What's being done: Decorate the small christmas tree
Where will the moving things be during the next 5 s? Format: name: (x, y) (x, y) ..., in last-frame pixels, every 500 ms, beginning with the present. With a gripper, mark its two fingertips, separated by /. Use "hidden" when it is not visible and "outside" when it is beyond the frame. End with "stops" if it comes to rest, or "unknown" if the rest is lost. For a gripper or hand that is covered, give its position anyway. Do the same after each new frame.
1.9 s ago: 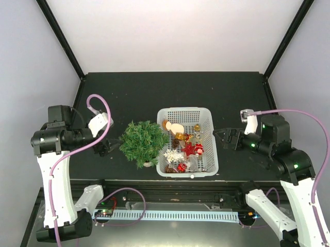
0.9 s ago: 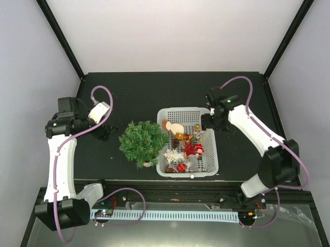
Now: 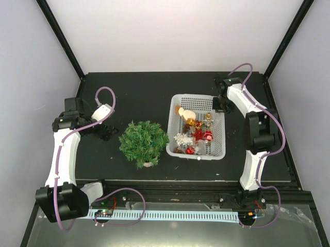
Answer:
white perforated ornament basket: (196, 127) (201, 112) stops
small potted christmas tree: (144, 144) (144, 144) (144, 144) (145, 141) (145, 132) (147, 117) (150, 111) stops
string lights with battery box: (200, 147) (204, 132) (204, 132) (204, 132) (204, 132) (204, 132) (204, 132) (204, 132) (204, 132) (203, 131) (200, 127)
robot's left gripper: (105, 121)/(118, 131) (109, 105)/(120, 118) (133, 116)/(136, 131) (145, 126)/(145, 127) (145, 113)/(146, 113) (149, 101)/(149, 102) (150, 93)/(151, 94) (150, 93)/(150, 94) (147, 88)/(152, 99) (142, 84)/(150, 99) (133, 77)/(145, 95)
robot's right gripper: (220, 112)/(224, 113) (225, 93)/(237, 96) (220, 97)/(235, 101) (222, 107)/(236, 111) (219, 112)/(233, 116) (211, 124)/(224, 125) (204, 128)/(216, 130) (196, 129)/(208, 130) (194, 132)/(204, 132) (193, 135)/(202, 134) (194, 129)/(194, 129)

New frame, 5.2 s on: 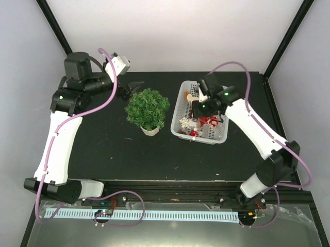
string lights with battery box: (198, 125) (200, 112) (205, 100) (205, 96) (204, 95) (200, 93) (186, 92) (163, 84) (153, 97) (167, 94) (166, 87)
robot's left gripper: (130, 64)/(143, 83) (155, 81)/(161, 107) (176, 102)/(179, 122) (197, 107)/(196, 124) (206, 113)/(206, 114) (194, 77)/(194, 77) (174, 72)/(174, 73) (145, 48)/(145, 49) (144, 63)/(144, 64) (153, 58)/(153, 58) (150, 39)/(150, 39)
robot's right gripper: (196, 112)/(196, 112) (206, 86)/(206, 86) (212, 63)/(212, 63) (211, 54)/(211, 54) (215, 57)/(215, 57) (233, 66)/(233, 66) (238, 66)/(238, 66) (231, 55)/(231, 55) (210, 63)/(210, 63) (210, 65)/(210, 65) (208, 69)/(208, 69)

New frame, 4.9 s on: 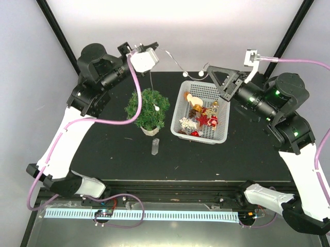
string lights with battery box: (167, 90) (161, 81) (149, 82) (146, 84) (125, 95) (119, 98) (121, 99) (122, 99) (122, 98) (122, 98) (124, 96)
robot's left gripper: (155, 44)/(156, 44) (137, 32)/(137, 32) (116, 40)/(116, 40) (114, 43)/(114, 43) (91, 48)/(92, 48) (91, 51)/(91, 51) (95, 51)/(95, 51) (97, 51)/(97, 51) stops
robot's right gripper: (209, 68)/(209, 68) (205, 69)/(205, 69) (200, 68)/(200, 68) (193, 67)/(193, 67) (192, 62)/(192, 62) (171, 66)/(173, 66) (133, 91)/(142, 88) (111, 102)/(120, 99) (104, 100)/(113, 97) (103, 98)/(111, 95) (110, 102)/(110, 102)

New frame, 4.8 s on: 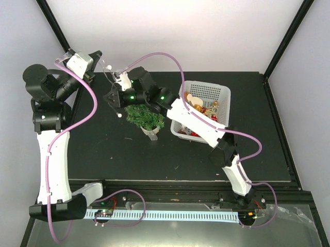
small potted christmas tree: (148, 112) (148, 112) (148, 112) (148, 112) (148, 112) (148, 111) (147, 99) (146, 91) (144, 86) (143, 89) (143, 90)
string lights with battery box: (122, 97) (126, 93) (133, 90) (137, 91) (141, 91) (149, 89) (172, 99) (177, 94) (174, 84) (172, 92) (174, 97)
robot's left gripper: (100, 52)/(100, 52) (98, 52)/(98, 52) (96, 53)/(96, 53) (104, 61)/(104, 61) (115, 62)/(115, 62) (130, 57)/(130, 57) (111, 45)/(123, 53) (113, 51)/(124, 59) (126, 70)/(129, 72) (135, 36)/(145, 44) (143, 65)/(152, 70)
robot's right gripper: (105, 98)/(107, 98) (122, 98)/(122, 98) (155, 77)/(155, 77) (165, 71)/(165, 71) (170, 71)/(170, 71) (182, 72)/(182, 72) (209, 75)/(209, 75) (209, 74)/(209, 74) (192, 64)/(192, 64) (191, 75)/(191, 75) (194, 84)/(194, 84)

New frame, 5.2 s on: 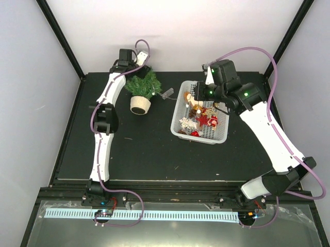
small potted christmas tree: (143, 90) (143, 90) (143, 90) (143, 90) (144, 88) (148, 87) (151, 90) (146, 91) (146, 88) (145, 92) (145, 98)
string lights with battery box: (175, 98) (175, 100) (175, 100) (175, 101) (175, 102) (174, 102) (170, 104) (168, 106) (164, 107) (164, 108) (166, 112)
robot's left gripper: (147, 68)/(150, 70) (149, 65)/(149, 65) (141, 51)/(145, 53) (144, 72)/(147, 73) (149, 75)/(149, 75) (146, 59)/(146, 59) (146, 78)/(146, 78) (141, 79)/(141, 79) (143, 73)/(143, 73) (141, 75)/(141, 75) (145, 84)/(145, 84)
robot's right gripper: (195, 90)/(195, 90) (196, 91)/(196, 91) (196, 90)/(196, 90) (195, 93)/(195, 93) (193, 96)/(193, 96) (192, 93)/(192, 93) (192, 91)/(192, 91) (190, 93)/(190, 93) (174, 88)/(174, 88) (169, 95)/(169, 95) (167, 92)/(167, 92)

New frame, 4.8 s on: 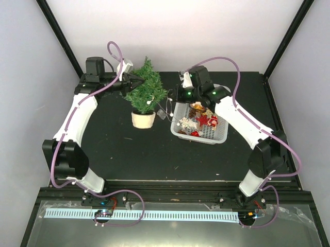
small potted christmas tree: (145, 94) (145, 103) (146, 111) (147, 104) (147, 93) (147, 95) (141, 101) (134, 108) (132, 111) (140, 98) (149, 98)
string lights with battery box: (164, 111) (168, 114) (172, 117) (169, 116) (166, 114) (163, 116) (156, 127) (150, 134) (149, 134) (154, 127) (158, 127)
robot's left gripper: (144, 81)/(144, 81) (148, 91)/(148, 91) (150, 97)/(150, 97) (142, 90)/(142, 90) (142, 82)/(142, 82) (140, 99)/(140, 99) (130, 98)/(130, 98) (128, 98)/(128, 98) (129, 98)/(129, 98) (130, 95)/(130, 95) (136, 98)/(136, 98)
robot's right gripper: (169, 95)/(169, 95) (164, 90)/(167, 91) (161, 83)/(169, 84) (168, 103)/(174, 104) (168, 104)/(174, 105) (169, 109)/(175, 109) (162, 94)/(171, 96) (151, 103)/(161, 104) (147, 117)/(150, 117) (148, 101)/(148, 101) (152, 96)/(152, 96)

